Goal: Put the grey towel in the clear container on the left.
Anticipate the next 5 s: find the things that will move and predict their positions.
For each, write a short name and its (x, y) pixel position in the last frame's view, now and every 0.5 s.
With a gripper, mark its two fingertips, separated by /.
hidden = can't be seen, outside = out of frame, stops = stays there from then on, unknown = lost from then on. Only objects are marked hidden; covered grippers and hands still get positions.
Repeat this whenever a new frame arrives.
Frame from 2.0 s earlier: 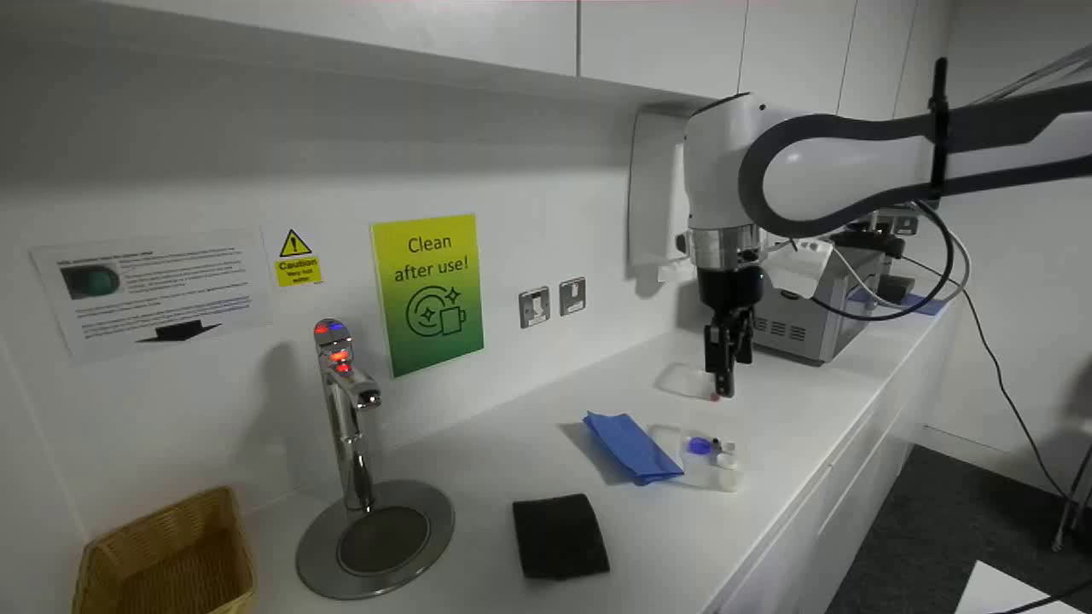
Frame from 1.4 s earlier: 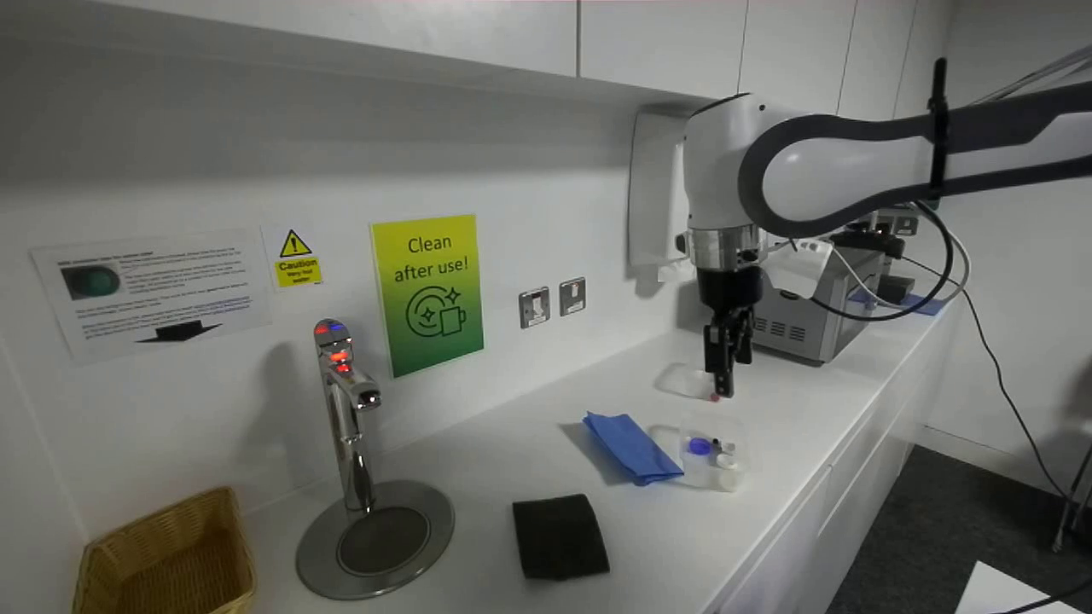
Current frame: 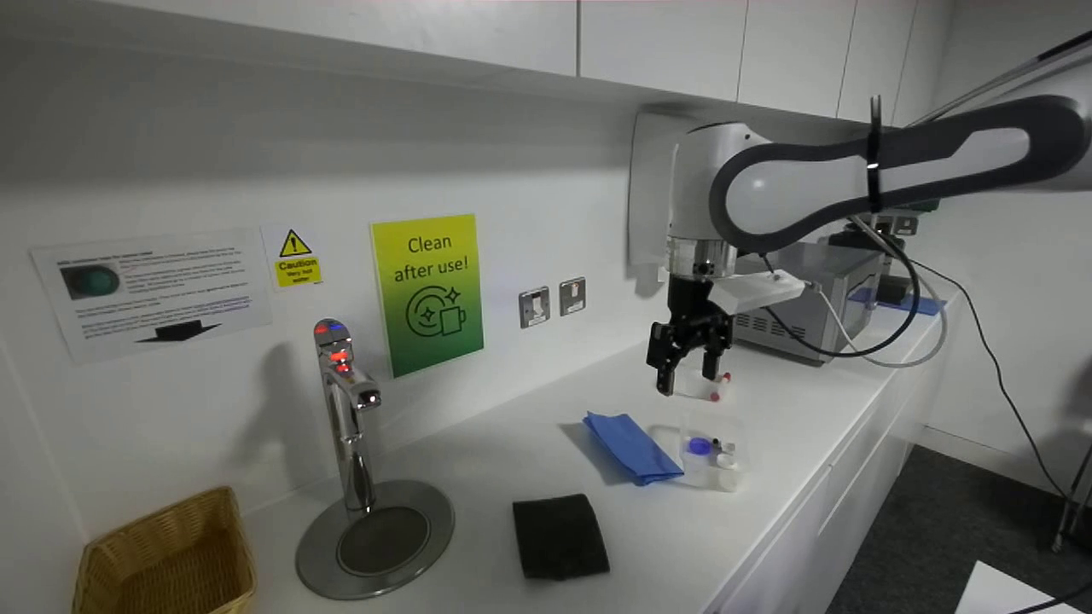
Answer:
gripper: (706, 378)/(666, 394) (682, 390)/(639, 396) (681, 390)/(639, 396) (681, 390)/(639, 396) (681, 390)/(639, 396) (681, 390)/(639, 396) (681, 390)/(639, 396) (676, 393)/(631, 395) (645, 421)/(595, 411) (618, 448)/(569, 434) (617, 459)/(567, 449)

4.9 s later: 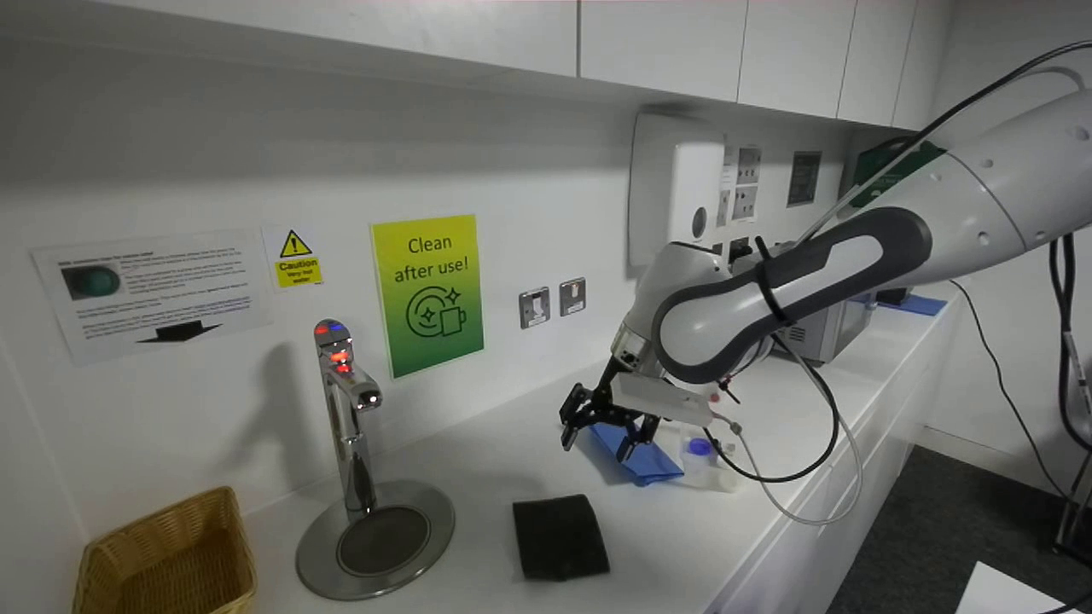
dark grey towel: (560, 537) (560, 537) (560, 537) (559, 537) (558, 538) (556, 539) (544, 549) (530, 560) stops
gripper: (616, 458)/(567, 447) (616, 460)/(567, 449) (618, 480)/(568, 471) (619, 497)/(568, 490) (610, 511)/(560, 505) (583, 505)/(534, 494) (566, 524)/(517, 506) (556, 524)/(521, 506) (544, 512)/(537, 508) (538, 499)/(538, 499) (558, 510)/(542, 503)

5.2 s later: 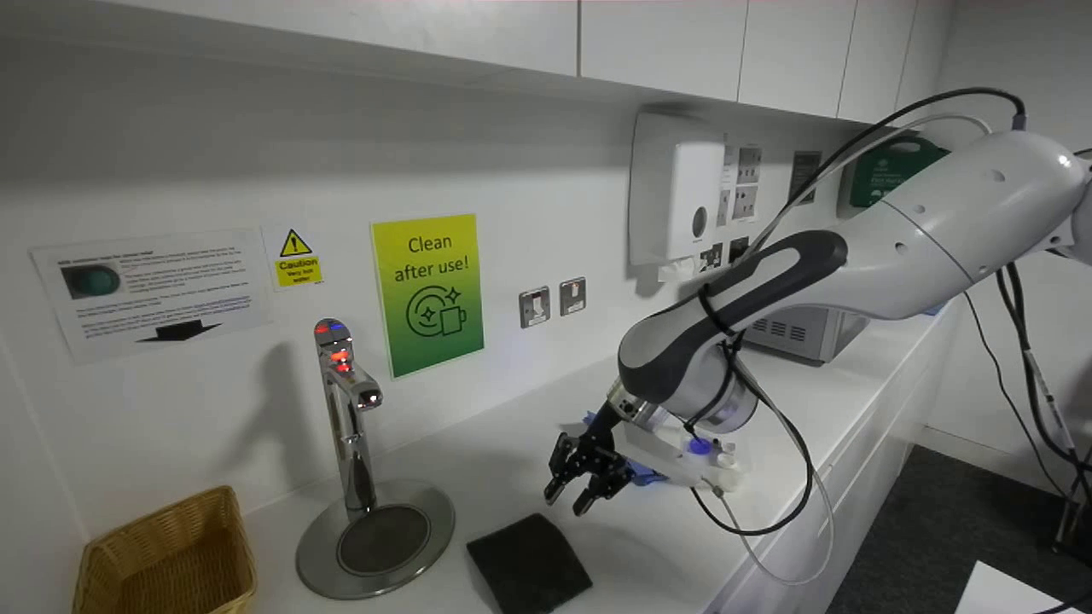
dark grey towel: (529, 566) (529, 566) (529, 566) (529, 566) (529, 566) (529, 566) (529, 566) (523, 568) (504, 576) (500, 573) (528, 532)
gripper: (575, 512)/(549, 502) (600, 502)/(556, 488) (591, 518)/(545, 505) (592, 530)/(545, 520) (584, 532)/(539, 523) (575, 532)/(532, 525) (567, 536)/(525, 531) (550, 548)/(514, 545) (529, 549)/(517, 548) (522, 547)/(520, 547) (534, 512)/(533, 512)

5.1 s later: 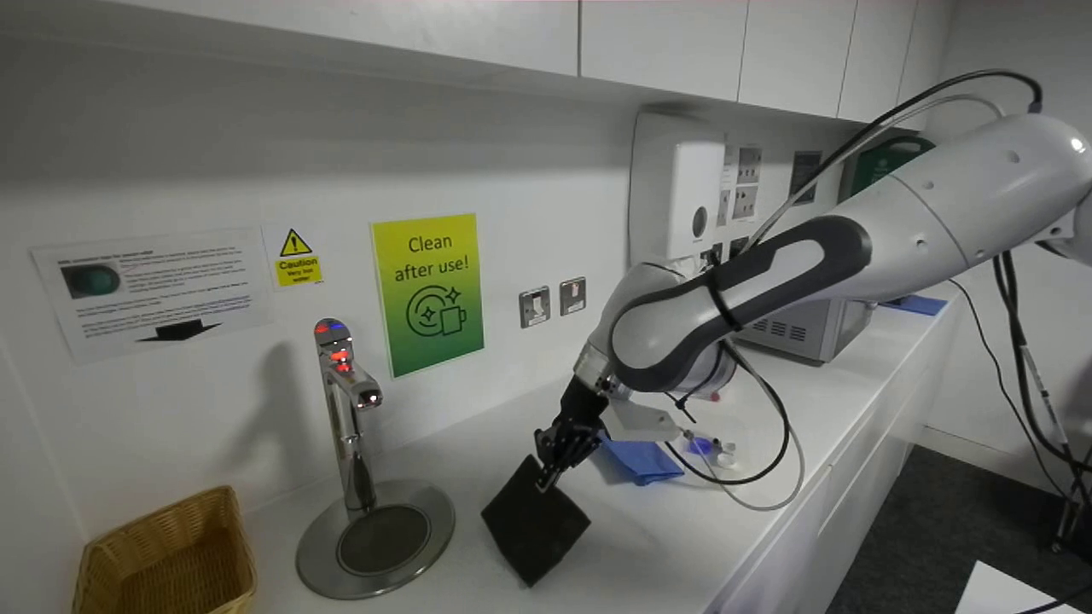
dark grey towel: (536, 520) (594, 465) (642, 447) (671, 447) (706, 449) (751, 434) (775, 414) (770, 403) (744, 406) (724, 413) (713, 423)
gripper: (543, 490)/(542, 490) (589, 428)/(587, 428) (656, 421)/(655, 422) (668, 409)/(666, 409) (704, 421)/(702, 421) (756, 395)/(754, 395) (782, 374)/(780, 374) (778, 369)/(776, 369) (747, 375)/(746, 375) (727, 383)/(726, 383) (713, 390)/(711, 390)

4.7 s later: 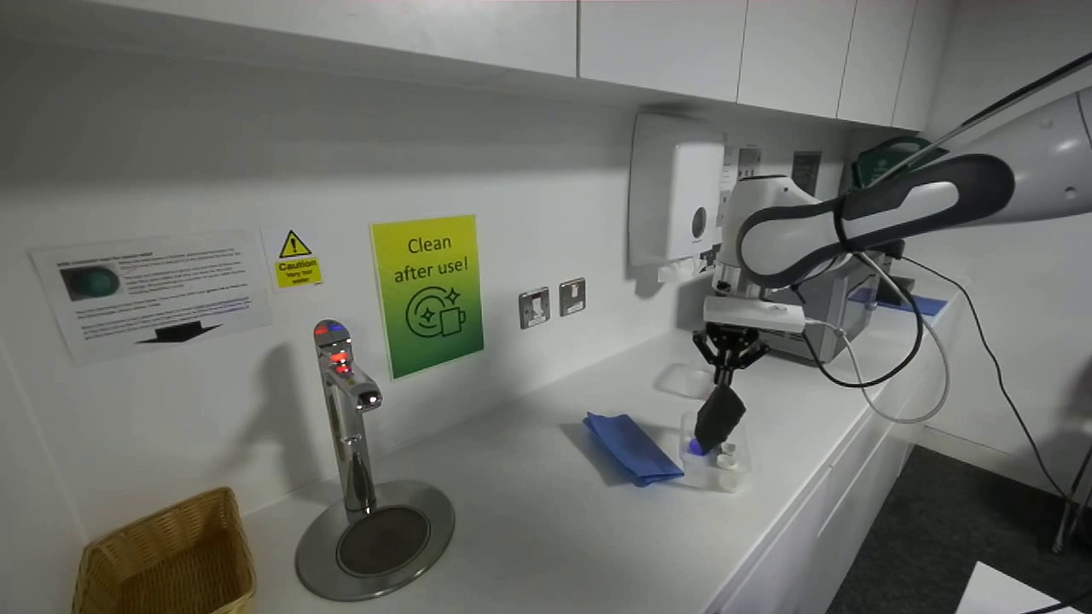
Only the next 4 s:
dark grey towel: (718, 416) (711, 426) (709, 432) (707, 439) (704, 443) (709, 441) (716, 442) stops
gripper: (722, 385)/(720, 385) (710, 394)/(709, 394) (709, 403)/(707, 403) (707, 409)/(705, 408) (702, 417)/(701, 417) (712, 418)/(690, 416) (722, 413)/(674, 408) (719, 400)/(669, 395) (720, 403)/(670, 409)

